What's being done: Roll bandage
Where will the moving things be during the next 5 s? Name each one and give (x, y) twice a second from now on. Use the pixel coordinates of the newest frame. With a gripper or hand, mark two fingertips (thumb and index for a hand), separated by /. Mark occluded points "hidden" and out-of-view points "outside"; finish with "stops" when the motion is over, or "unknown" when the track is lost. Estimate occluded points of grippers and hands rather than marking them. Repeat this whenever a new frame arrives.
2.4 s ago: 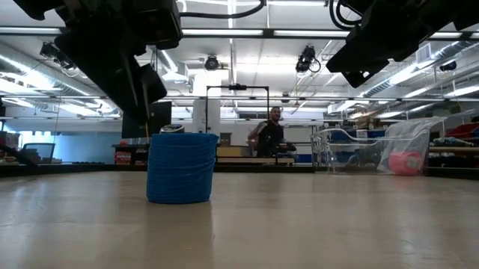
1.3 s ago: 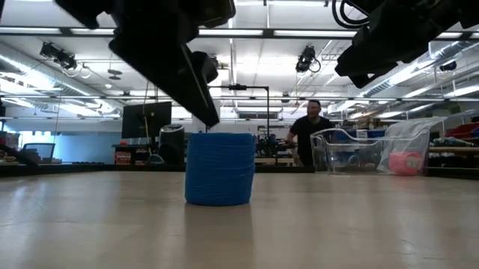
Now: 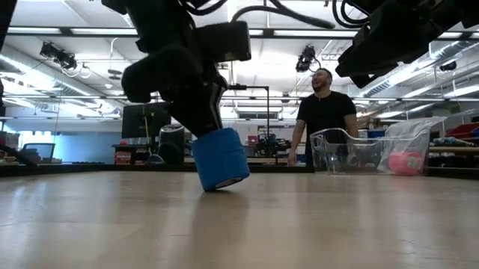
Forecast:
blue bandage roll: (220, 159) (213, 167) stops
clear plastic zipper bag: hidden hidden hidden hidden hidden hidden (171, 146) (163, 167) (160, 173) stops
hand on the left: (295, 162)/(291, 167) (282, 163)/(278, 167) (247, 163)/(244, 167) (233, 162)/(228, 165) (226, 156)/(220, 158) (233, 159)/(228, 162) (244, 163)/(241, 168) (251, 142)/(248, 147) (240, 140)/(238, 146) (214, 134)/(211, 140) (176, 133)/(172, 138)
hand on the right: (352, 158)/(355, 164) (320, 154)/(320, 161) (328, 142)/(330, 150) (293, 150)/(293, 157) (314, 144)/(315, 151) (315, 151)/(317, 157) (307, 161)/(310, 167) (263, 147)/(261, 153) (243, 145)/(241, 151) (215, 136)/(214, 143) (175, 133)/(174, 139)
robot's left gripper: (224, 151)/(223, 152) (216, 129)/(212, 132) (255, 87)/(251, 85) (294, 24)/(283, 7) (203, 84)/(177, 71) (127, 77)/(120, 71) (125, 92)/(122, 89) (127, 107)/(123, 105) (123, 126)/(115, 124) (149, 180)/(148, 180) (179, 165)/(179, 165)
robot's right gripper: (340, 71)/(339, 71) (339, 70)/(337, 71) (338, 69)/(335, 72) (332, 48)/(329, 51) (269, 86)/(269, 86) (245, 112)/(245, 112) (245, 112)/(245, 112) (247, 112)/(247, 113) (245, 128)/(245, 128) (250, 142)/(250, 142) (238, 137)/(239, 137)

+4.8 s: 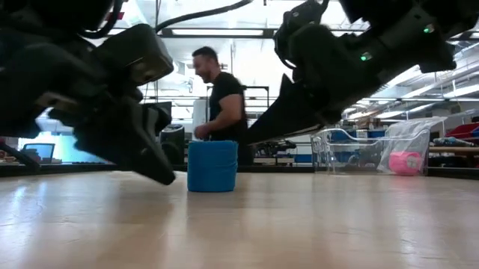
hand on the left: (199, 130)/(195, 135) (149, 136)/(146, 141) (77, 134)/(73, 139) outside outside outside outside outside outside outside outside
hand on the right: (198, 131)/(197, 137) (150, 136)/(148, 142) (76, 135)/(75, 141) outside outside outside outside outside outside outside outside
robot's left gripper: (172, 179)/(172, 179) (158, 104)/(158, 104) (160, 134)/(157, 138) (163, 167)/(157, 174) (164, 172)/(159, 178) (167, 168)/(164, 172) (168, 167)/(165, 172) (170, 167)/(168, 171) (171, 168)/(167, 173) (172, 175)/(169, 180) (174, 175)/(171, 179)
robot's right gripper: (245, 140)/(245, 140) (244, 139)/(244, 139) (249, 141)/(249, 141) (254, 148)/(254, 149) stops

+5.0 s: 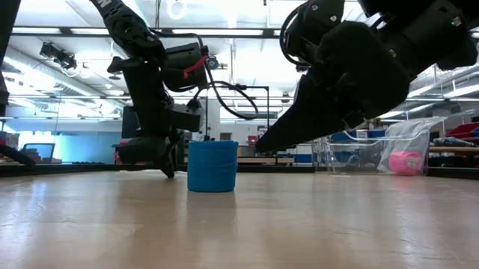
clear plastic zipper bag: (163, 173) (166, 171) (198, 175) (197, 176) stops
robot's left gripper: (174, 175)/(171, 179) (177, 169)/(177, 170) (203, 127)/(203, 127) (184, 76)/(184, 76) (153, 58)/(153, 58) (135, 49)/(134, 49) (152, 80)/(152, 79) (157, 70)/(157, 70) (156, 75)/(156, 74) stops
robot's right gripper: (258, 148)/(258, 148) (269, 130)/(269, 130) (284, 93)/(284, 94) (284, 108)/(284, 105) (247, 125)/(251, 124) (225, 95)/(231, 98) (216, 116)/(220, 119) (196, 169)/(200, 166) (192, 177)/(196, 174) (187, 178)/(190, 175) (187, 180)/(190, 176)

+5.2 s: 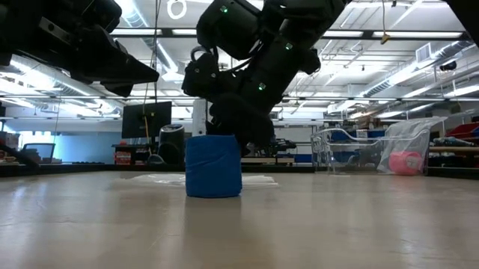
clear plastic zipper bag: (199, 180) (201, 180) (202, 181) (207, 157) (217, 116) (230, 101) (239, 102) (250, 103) (250, 116) (241, 138) (232, 159)
robot's left gripper: (156, 74)/(156, 74) (156, 74)/(156, 74) (155, 72)/(154, 72) (161, 53)/(161, 53) outside (152, 3)/outside (159, 23)/(156, 17) (161, 47)/(160, 43) (182, 65)/(182, 60) (180, 61)/(179, 56) (180, 60)/(179, 54)
robot's right gripper: (194, 184)/(195, 180) (222, 153)/(221, 148) (247, 190)/(241, 184) (248, 173)/(248, 173) (254, 56)/(254, 56) (265, 32)/(265, 32) (266, 26)/(266, 26) (266, 23)/(266, 23) (263, 19)/(263, 19) (285, 76)/(275, 79) (241, 137)/(238, 125)

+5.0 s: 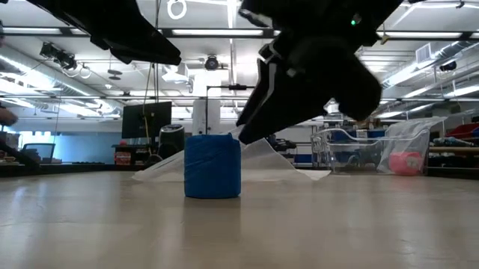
blue bandage roll: (213, 167) (221, 167) (227, 167) stops
clear plastic zipper bag: (232, 159) (228, 123) (227, 86) (232, 49) (237, 11) (234, 4) (229, 5) (225, 6) (221, 7) (199, 6) (208, 12)
hand on the left: outside outside outside outside outside outside outside (141, 143)/(145, 146) (90, 150)/(88, 155) (63, 147)/(60, 152) outside
hand on the right: (14, 115)/(16, 120) (45, 126)/(46, 131) (64, 132)/(64, 137) outside outside outside outside outside (121, 149)/(122, 154) (85, 155)/(84, 161) (25, 145)/(21, 150)
robot's left gripper: (180, 60)/(179, 54) (179, 18)/(177, 11) outside outside outside outside outside outside outside outside outside
robot's right gripper: (241, 137)/(238, 125) (240, 102)/(240, 101) outside outside outside outside outside outside outside outside outside

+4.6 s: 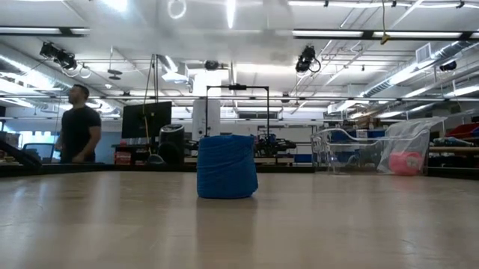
clear plastic zipper bag: (193, 6) (212, 13) (214, 26) (216, 22) (211, 20) (214, 16) (235, 9) (234, 21) (239, 76) (219, 108) (208, 117)
hand on the right: (76, 157)/(74, 162) (12, 142)/(7, 146) outside outside outside outside outside outside outside outside outside
robot's left gripper: outside outside outside outside outside outside outside outside (239, 13)/(239, 13) (218, 56)/(218, 56) (210, 59)/(210, 59)
robot's right gripper: outside outside outside outside outside outside outside outside (283, 23)/(282, 30) (314, 63)/(314, 65) (275, 63)/(266, 76)

